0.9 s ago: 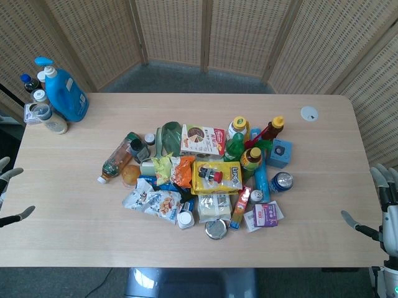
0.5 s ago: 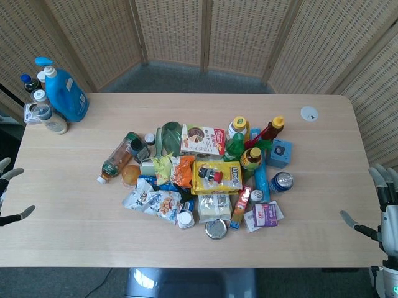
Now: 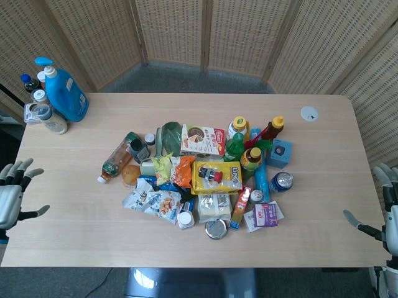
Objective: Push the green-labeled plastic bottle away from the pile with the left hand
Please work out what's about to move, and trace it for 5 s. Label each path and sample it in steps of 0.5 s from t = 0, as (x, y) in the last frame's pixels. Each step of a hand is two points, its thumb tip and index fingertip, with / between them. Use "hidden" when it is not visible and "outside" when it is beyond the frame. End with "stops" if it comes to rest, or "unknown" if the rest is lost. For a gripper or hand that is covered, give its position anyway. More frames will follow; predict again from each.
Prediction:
green-labeled plastic bottle: (119, 157) (119, 157) (119, 157) (119, 157) (116, 155) (114, 152) (111, 149) (109, 148) (109, 147) (106, 143) (103, 139)
left robot hand: (49, 206)/(44, 171) (90, 209)/(93, 169) (112, 215)/(119, 173) (114, 220)/(121, 180) (112, 218)/(119, 180) (96, 212)/(99, 173) (94, 208)/(98, 169) (101, 212)/(106, 174) (90, 204)/(89, 167) (75, 189)/(70, 150) (75, 173)/(63, 135)
right robot hand: (345, 211)/(374, 168) (344, 211)/(374, 168) (344, 211)/(375, 168) (345, 211)/(376, 168) (348, 211)/(380, 167) (352, 210)/(387, 166) (350, 211)/(385, 167) (351, 210)/(386, 166) (353, 211)/(389, 166) (353, 211)/(389, 167) (351, 211)/(386, 166)

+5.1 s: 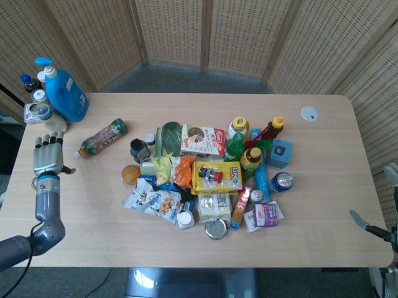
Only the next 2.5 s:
green-labeled plastic bottle: (102, 138) (103, 141) (105, 142) (103, 141) (105, 139) (107, 127)
left robot hand: (75, 169)/(62, 132) (83, 167)/(69, 131) (94, 166)/(81, 133) (102, 165)/(92, 135) (101, 159)/(92, 135) (100, 145)/(89, 121)

